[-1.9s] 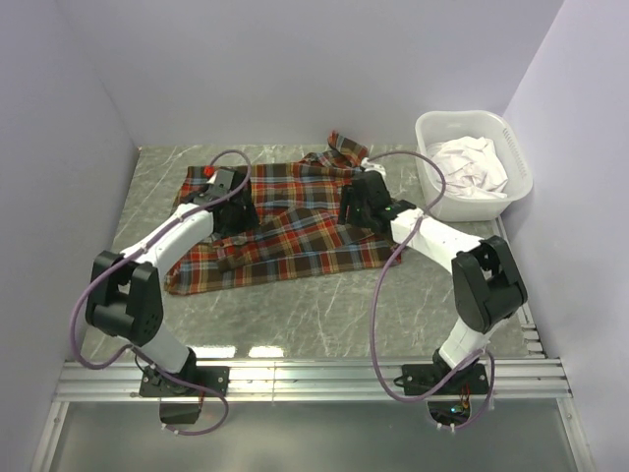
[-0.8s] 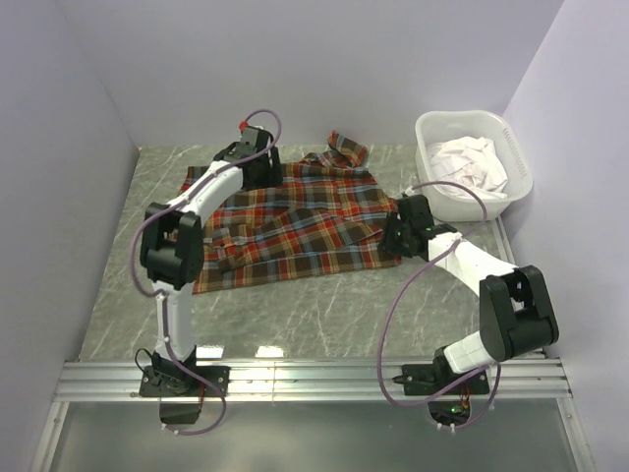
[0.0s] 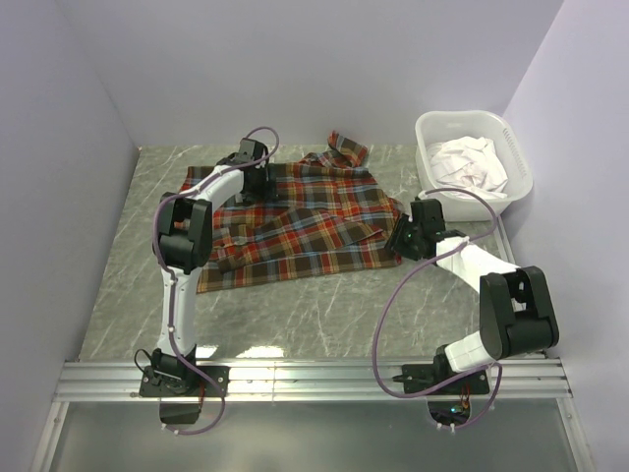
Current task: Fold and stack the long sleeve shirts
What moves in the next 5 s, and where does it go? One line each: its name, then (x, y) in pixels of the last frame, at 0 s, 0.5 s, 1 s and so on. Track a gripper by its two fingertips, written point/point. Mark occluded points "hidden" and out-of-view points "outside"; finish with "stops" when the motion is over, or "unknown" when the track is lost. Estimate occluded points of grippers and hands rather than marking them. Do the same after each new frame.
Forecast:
plaid long sleeve shirt: (285, 223) (285, 223) (286, 223) (288, 223) (288, 223) (288, 223) (288, 223) (284, 227) (283, 227) (286, 237) (290, 249)
robot's left gripper: (252, 202)/(274, 200) (251, 200)/(274, 197) (250, 200)/(273, 197) (249, 198)/(271, 195) (245, 198)/(270, 193) (214, 238)/(237, 224) (190, 274)/(206, 253) (172, 288)/(178, 263) (179, 257)/(195, 232) (220, 264)/(244, 249) (223, 278)/(248, 261)
robot's right gripper: (386, 247)/(397, 251) (386, 247)/(396, 251) (394, 253)/(394, 253) (401, 262)/(401, 262) (396, 251)/(412, 258) (370, 240)/(383, 247) (366, 257)/(377, 264) (376, 254)/(386, 262) (359, 233)/(375, 238) (341, 244)/(362, 246) (351, 272)/(371, 272)

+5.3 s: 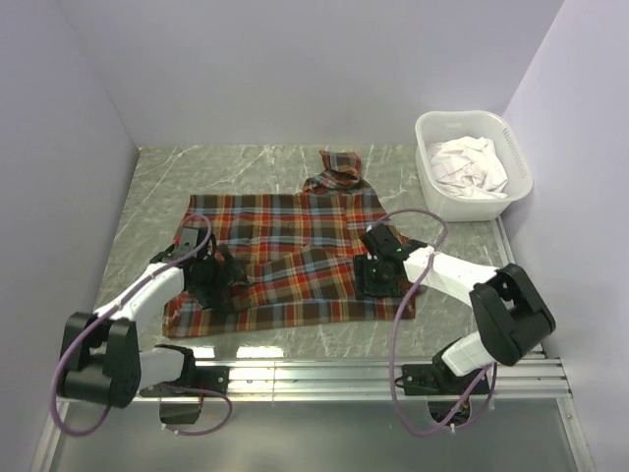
plaid long sleeve shirt: (293, 258) (296, 261) (296, 261) (296, 261) (296, 261) (296, 261) (296, 261) (295, 260) (294, 259) (294, 261) (295, 270)
robot's left gripper: (222, 301)/(247, 281) (199, 228)/(225, 207) (186, 207)/(203, 186) (191, 208)/(205, 187) (191, 209)/(202, 196) (194, 207)/(194, 207) (194, 207)/(194, 207) (193, 207)/(193, 207) (187, 195)/(187, 195) (183, 205)/(183, 205) (180, 219)/(180, 219)
robot's right gripper: (357, 298)/(378, 298) (366, 223)/(386, 226) (368, 191)/(386, 195) (363, 189)/(380, 192) (362, 194)/(378, 197) (363, 194)/(379, 198) (362, 194)/(375, 198) (367, 195)/(367, 195) (371, 181)/(371, 181) (376, 198)/(376, 198) (381, 210)/(381, 210)

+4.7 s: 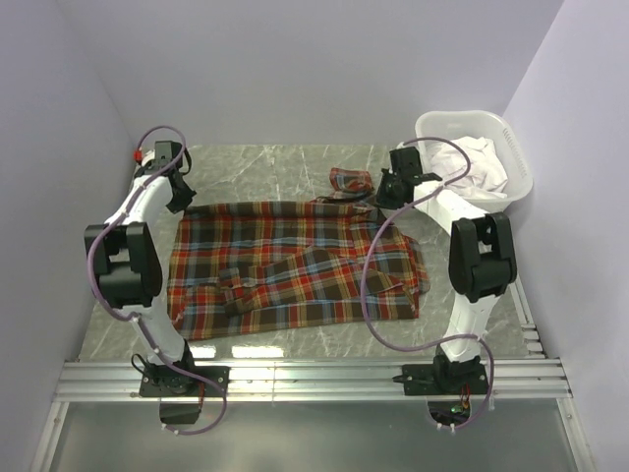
plaid long sleeve shirt: (294, 265) (296, 273) (296, 276) (296, 276) (296, 276) (295, 279) (296, 283) stops
robot's left gripper: (183, 207)/(183, 207) (181, 230)/(181, 230) (179, 255)/(185, 249) (172, 239)/(197, 219) (176, 242)/(202, 224) (176, 242)/(202, 224) (176, 242)/(202, 225) (178, 247)/(203, 230) (183, 251)/(205, 233) (182, 257)/(204, 237) (178, 278)/(197, 255)
robot's right gripper: (377, 204)/(377, 204) (380, 219)/(380, 219) (374, 232)/(385, 236) (361, 200)/(378, 203) (359, 221)/(360, 221) (349, 236)/(349, 236) (344, 320)/(347, 318) (364, 265)/(382, 265) (390, 245)/(402, 253) (384, 243)/(392, 248) (387, 239)/(387, 239)

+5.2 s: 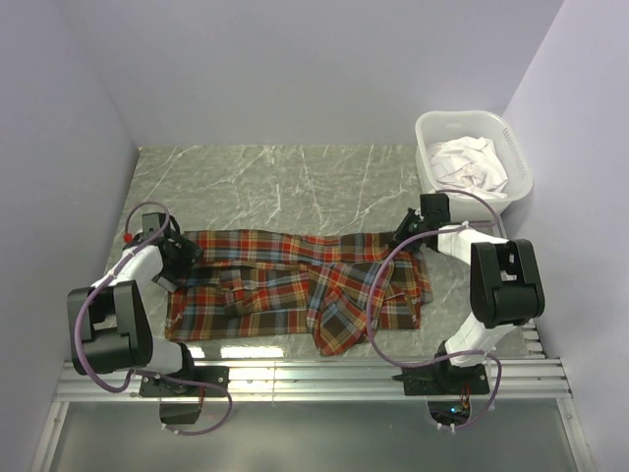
plaid long sleeve shirt: (297, 285) (297, 280) (297, 278) (291, 277) (290, 274) stops
robot's left gripper: (183, 284)/(200, 260) (183, 282)/(197, 256) (182, 282)/(195, 256) (175, 282)/(185, 255) (174, 282)/(184, 255) (162, 272)/(177, 244) (171, 264)/(187, 241) (177, 270)/(187, 257) (176, 258)/(177, 257) (165, 257)/(174, 246) (197, 221)/(214, 202)
robot's right gripper: (388, 241)/(388, 241) (390, 229)/(390, 229) (389, 228)/(389, 228) (385, 226)/(385, 226) (388, 217)/(388, 217) (377, 220)/(393, 226) (373, 227)/(390, 235) (379, 239)/(394, 249) (379, 240)/(394, 249) (380, 241)/(395, 250) (336, 209)/(351, 215)

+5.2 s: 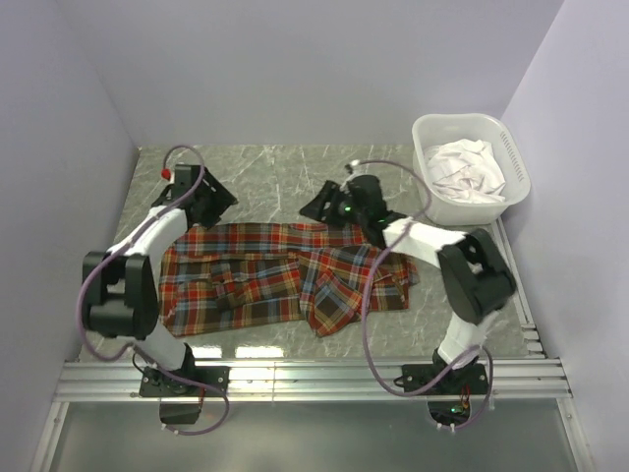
robot's left gripper: (219, 218)/(235, 201) (221, 230)/(232, 212) (213, 230)/(222, 211) (188, 235)/(205, 210) (263, 234)/(293, 227) (338, 270)/(357, 276) (336, 283)/(353, 290) (343, 286)/(356, 292) (343, 289)/(356, 295) (348, 292)/(348, 292) (325, 224)/(325, 224)
robot's right gripper: (300, 212)/(313, 217) (272, 233)/(283, 238) (335, 213)/(345, 223) (356, 209)/(369, 218) (372, 206)/(393, 213) (403, 236)/(425, 245) (411, 239)/(433, 249) (414, 240)/(435, 251) (413, 242)/(434, 252) (413, 240)/(434, 251) (408, 238)/(428, 247)

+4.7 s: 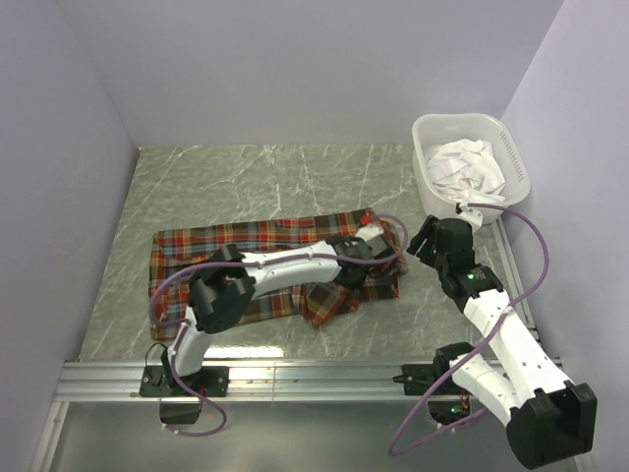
robot's left gripper: (347, 280)/(347, 280) (296, 199)/(296, 199) (269, 199)/(269, 199) (264, 180)/(264, 180) (220, 220)/(220, 220) (208, 203)/(209, 202) (172, 258)/(187, 236) (194, 244)/(215, 229) (205, 246)/(212, 242) (198, 225)/(198, 225) (191, 239)/(191, 239)
robot's right gripper: (414, 240)/(434, 250) (398, 237)/(418, 244) (364, 248)/(380, 249) (353, 256)/(369, 256) (344, 262)/(360, 261) (342, 261)/(357, 259) stops

